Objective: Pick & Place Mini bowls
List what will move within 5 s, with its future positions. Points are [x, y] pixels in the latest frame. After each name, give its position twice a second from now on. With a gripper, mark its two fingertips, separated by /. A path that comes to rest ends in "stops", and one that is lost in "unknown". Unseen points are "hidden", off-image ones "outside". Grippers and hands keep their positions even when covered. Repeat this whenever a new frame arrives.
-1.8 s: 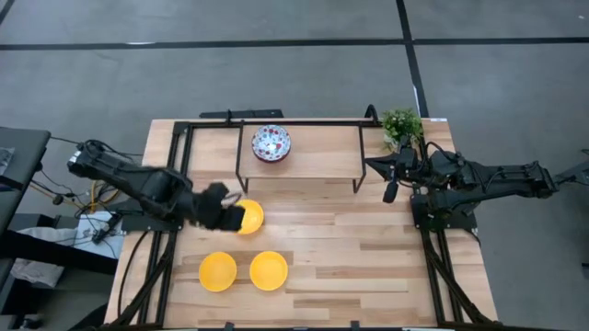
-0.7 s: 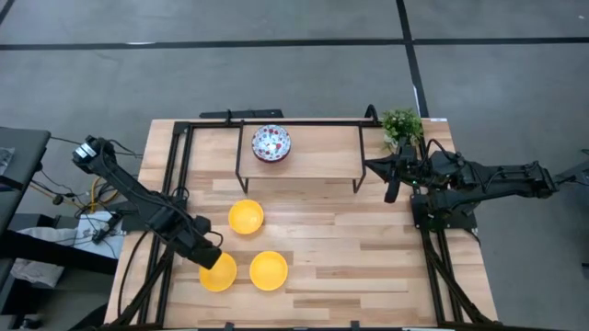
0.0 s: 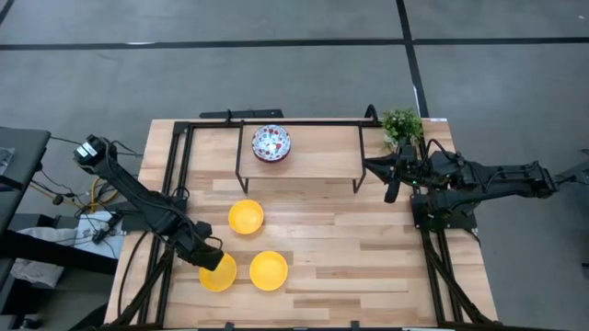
yellow mini bowl: [217, 272] [217, 272] [215, 267] [214, 271] [219, 264] [233, 241] [269, 183] [300, 120] [308, 99] [307, 95] [310, 101]
robot's left gripper: [199, 263]/[206, 266] [200, 262]/[207, 264] [203, 263]/[203, 263] [200, 271]/[200, 271] [207, 261]/[207, 261] [222, 240]/[222, 240] [260, 172]/[260, 172] [285, 110]/[285, 110] [293, 90]/[293, 90] [290, 83]/[291, 83] [297, 91]/[297, 91]
robot's right gripper: [363, 164]/[364, 161] [363, 163]/[364, 160] [363, 163]/[364, 160] [358, 171]/[358, 168] [341, 188]/[342, 185] [329, 192]/[330, 189] [332, 181]/[333, 178] [341, 139]/[341, 138] [336, 130]/[341, 127] [320, 127]/[333, 117] [319, 120]/[330, 113]

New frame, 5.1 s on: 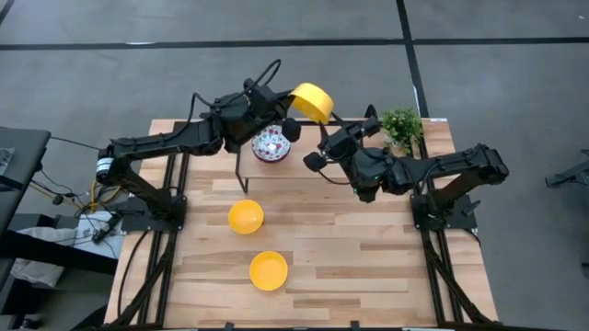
yellow mini bowl: [311, 103] [313, 103] [314, 101] [315, 103] [315, 107] [316, 107] [324, 110] [331, 125] [326, 129] [322, 132] [325, 137]
robot's left gripper: [298, 92]/[298, 92] [300, 95]/[300, 95] [300, 97]/[300, 97] [300, 99]/[302, 101] [271, 109]/[278, 121] [244, 142]/[246, 156] [247, 164]/[248, 177] [252, 172]/[253, 185] [245, 171]/[246, 184] [232, 171]/[233, 184] [234, 176]/[235, 188]
robot's right gripper: [320, 118]/[331, 112] [328, 114]/[331, 112] [330, 112]/[330, 112] [333, 112]/[333, 112] [332, 110]/[332, 110] [345, 97]/[345, 97] [337, 105]/[337, 105] [346, 117]/[346, 117] [333, 125]/[333, 125] [334, 123]/[334, 123] [339, 134]/[339, 134]

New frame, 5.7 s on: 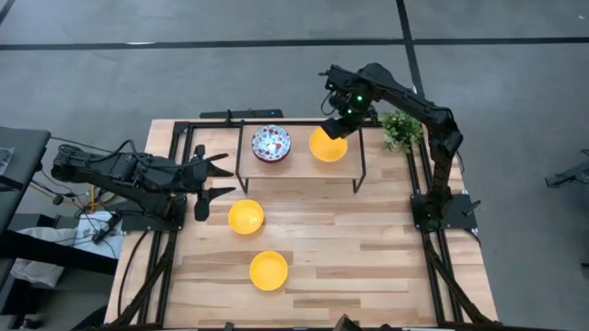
robot's left gripper: [235, 175]/[236, 187] [236, 175]/[237, 188] [236, 175]/[237, 187] [236, 174]/[237, 187] [236, 174]/[237, 187] [237, 175]/[238, 187] [238, 171]/[239, 183] [251, 186]/[252, 196] [241, 209]/[245, 217] [236, 224]/[239, 234] [236, 223]/[236, 233]
robot's right gripper: [342, 138]/[342, 138] [339, 140]/[339, 140] [336, 139]/[336, 139] [337, 139]/[337, 139] [336, 138]/[339, 137] [344, 121]/[347, 120] [358, 153]/[358, 150] [368, 159]/[368, 155] [370, 163]/[370, 159] stops

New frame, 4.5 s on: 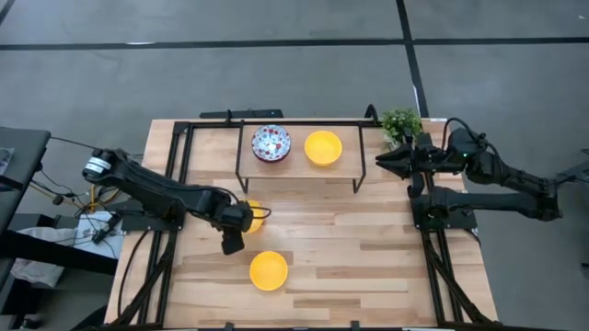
yellow mini bowl: [246, 217] [246, 217] [246, 217] [243, 218] [248, 215] [257, 212] [274, 199] [296, 190] [308, 185] stops
robot's left gripper: [236, 225]/[238, 235] [237, 223]/[236, 234] [240, 229]/[239, 235] [239, 235]/[238, 236] [241, 239]/[241, 239] [252, 227]/[252, 227] [265, 219]/[265, 219] [287, 204]/[287, 204] [296, 192]/[296, 192] [296, 196]/[296, 196] [294, 197]/[294, 197]
robot's right gripper: [374, 162]/[374, 159] [374, 162]/[374, 159] [374, 162]/[374, 159] [374, 161]/[374, 157] [371, 159]/[370, 156] [347, 177]/[347, 176] [332, 180]/[331, 178] [341, 166]/[342, 164] [337, 165]/[339, 163] [325, 165]/[327, 163] [324, 167]/[327, 165]

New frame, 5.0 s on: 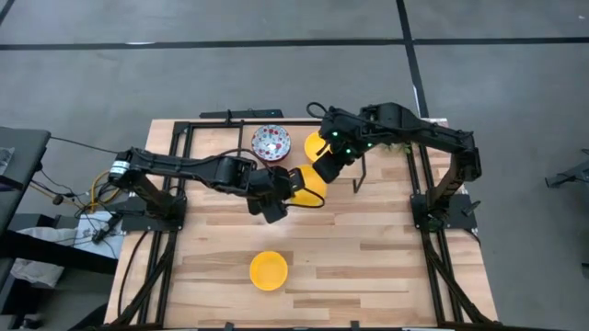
yellow mini bowl: [307, 186] [307, 193] [308, 192] [308, 194] [307, 195] [307, 196] [307, 197] [307, 198] [308, 199] stops
robot's left gripper: [295, 196]/[295, 197] [293, 204]/[293, 204] [293, 202]/[293, 202] [293, 204]/[293, 204] [293, 206]/[293, 206] [293, 208]/[293, 208] [293, 210]/[292, 210] [293, 209]/[293, 209] [295, 210]/[293, 211] [298, 208]/[289, 213] [300, 199]/[287, 203]
robot's right gripper: [324, 167]/[326, 165] [322, 172]/[324, 169] [321, 179]/[324, 176] [322, 182]/[325, 179] [321, 185]/[327, 179] [319, 188]/[325, 182] [321, 188]/[323, 185] [322, 187]/[322, 187] [324, 187]/[324, 187] [324, 189]/[324, 189] [324, 194]/[324, 194]

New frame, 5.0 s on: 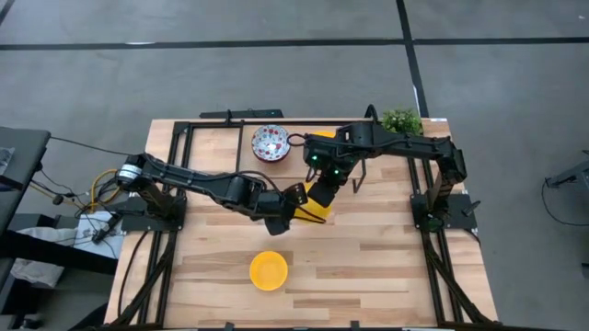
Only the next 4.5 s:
yellow mini bowl: [312, 201] [312, 204] [314, 205] [316, 205] [320, 209] [320, 194] [318, 163] [326, 138] stops
robot's left gripper: [300, 199]/[287, 203] [301, 199]/[288, 204] [302, 202]/[289, 208] [306, 195]/[288, 204] [300, 191]/[284, 203] [266, 181]/[260, 209] [249, 195]/[246, 220] [247, 202]/[247, 224] stops
robot's right gripper: [324, 194]/[324, 194] [326, 197]/[326, 197] [329, 197]/[329, 197] [333, 198]/[333, 198] [334, 198]/[334, 198] [333, 190]/[333, 190] [330, 149]/[330, 149] [341, 123]/[341, 123] [336, 126]/[336, 126] [336, 126]/[336, 126]

